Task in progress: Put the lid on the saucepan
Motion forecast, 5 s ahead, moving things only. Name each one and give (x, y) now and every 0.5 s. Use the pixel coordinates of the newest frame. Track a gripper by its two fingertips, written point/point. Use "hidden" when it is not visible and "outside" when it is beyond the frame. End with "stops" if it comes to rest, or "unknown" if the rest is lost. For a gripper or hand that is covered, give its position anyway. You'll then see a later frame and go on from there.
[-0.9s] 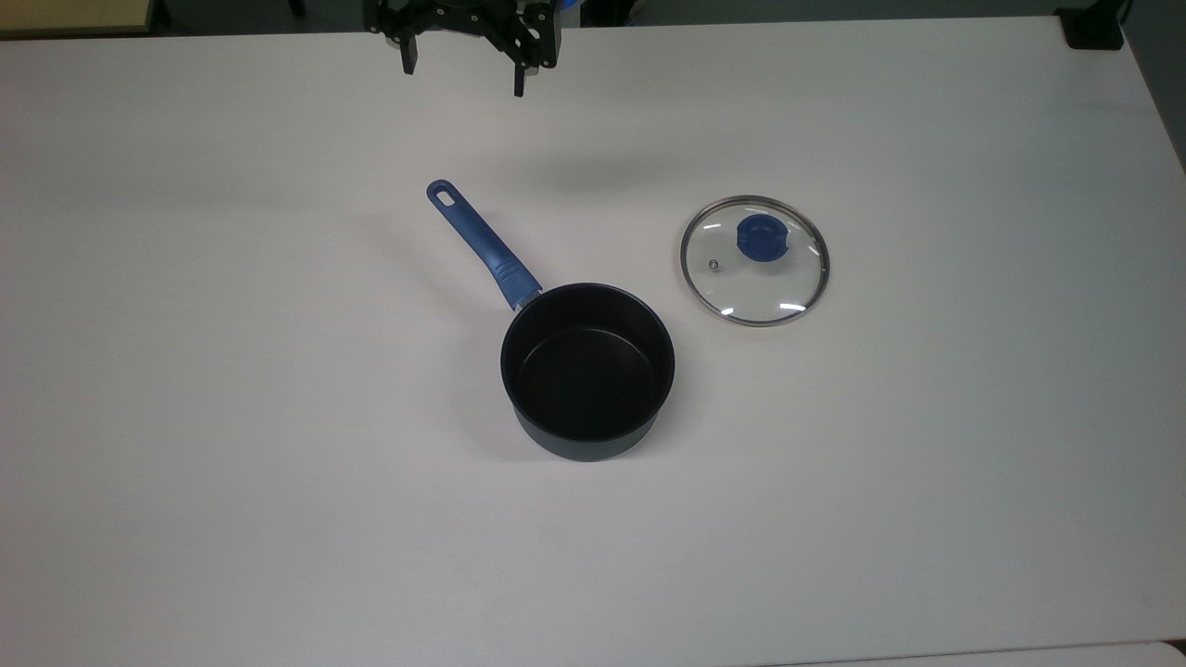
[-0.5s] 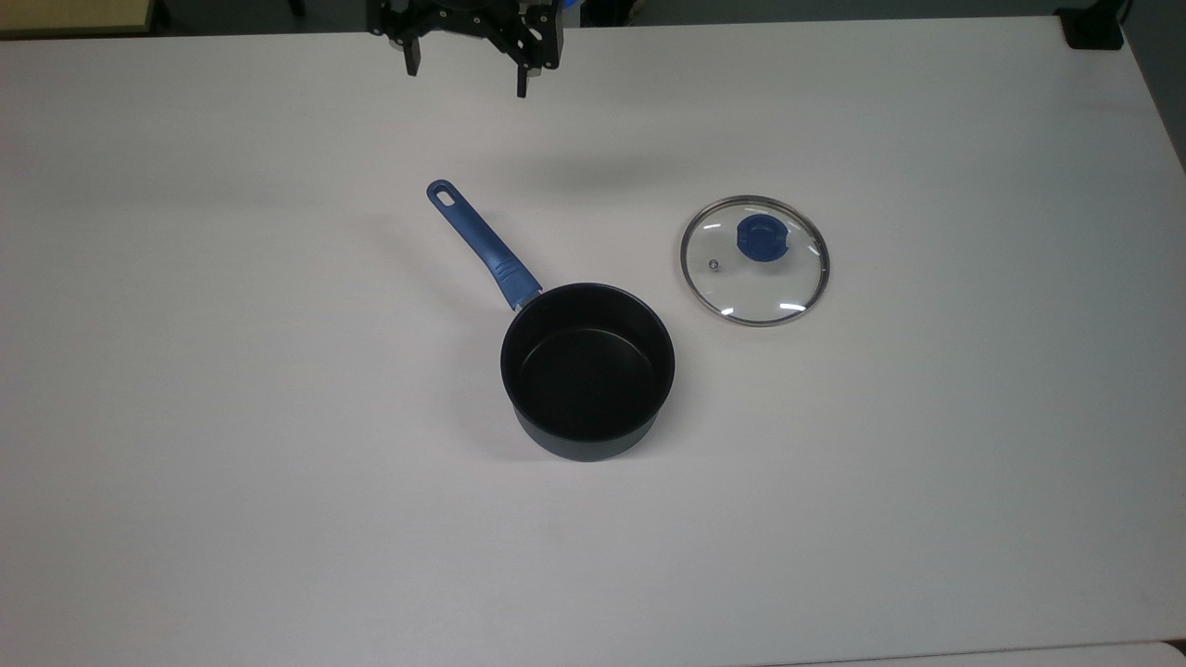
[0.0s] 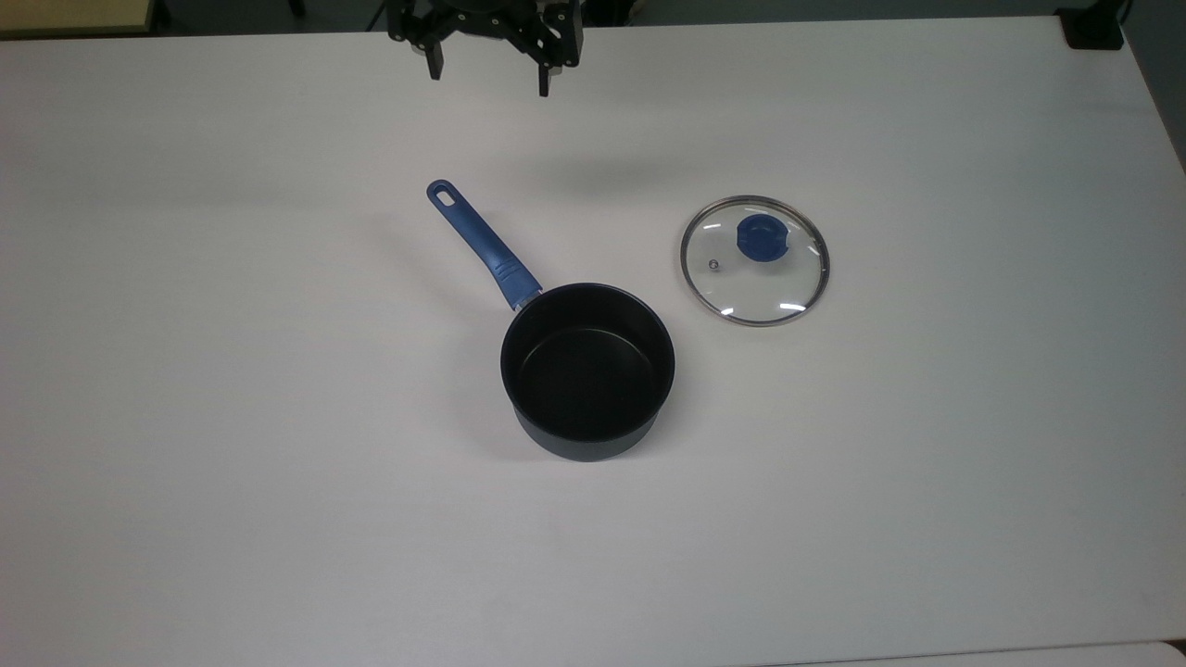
glass lid with blue knob: (754, 259) (754, 259) (754, 259) (754, 259) (754, 259) (750, 261) (751, 264) (724, 253) (646, 266) (586, 316) (584, 342)
robot gripper: (435, 78)/(543, 95) (499, 96)/(604, 99) (620, 124)/(719, 115) (707, 196)/(797, 189) (715, 228)/(795, 224) (725, 241)/(786, 238) (731, 244)/(785, 243) (700, 227)/(760, 230) (616, 231)/(683, 240) (554, 281)/(621, 292) (554, 307)/(619, 318)

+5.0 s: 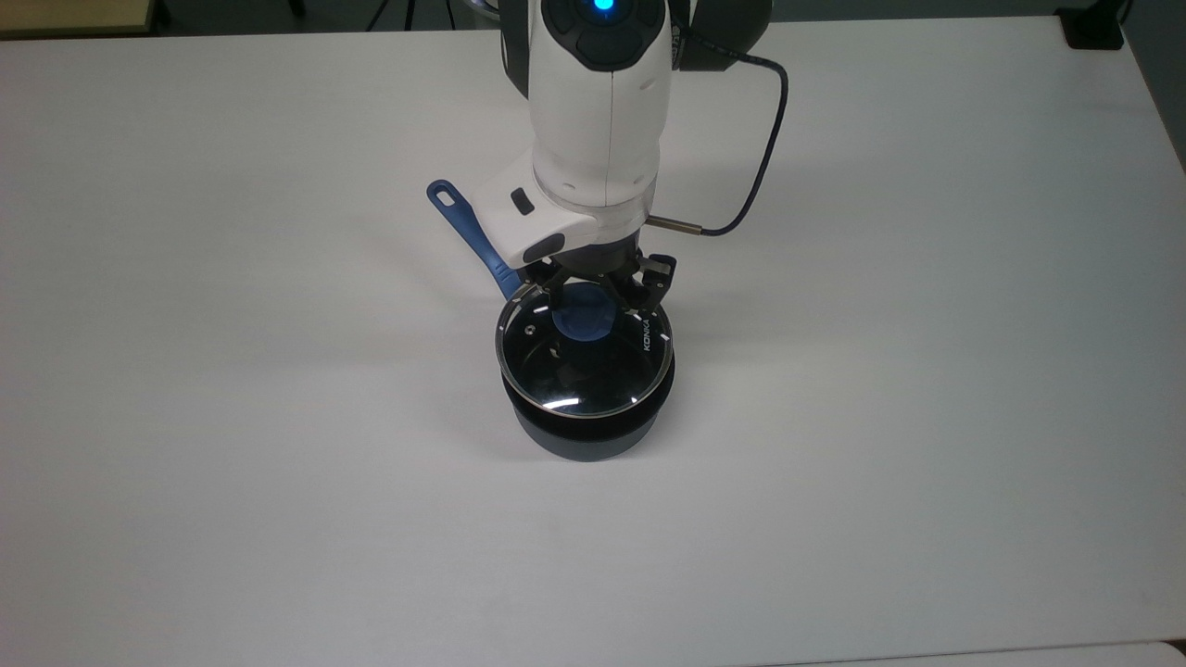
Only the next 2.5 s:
robot gripper: (554, 308)/(619, 319) (559, 320)/(625, 331) (562, 328)/(627, 339) (560, 333)/(625, 344) (546, 314)/(634, 333) (480, 231)/(583, 255)

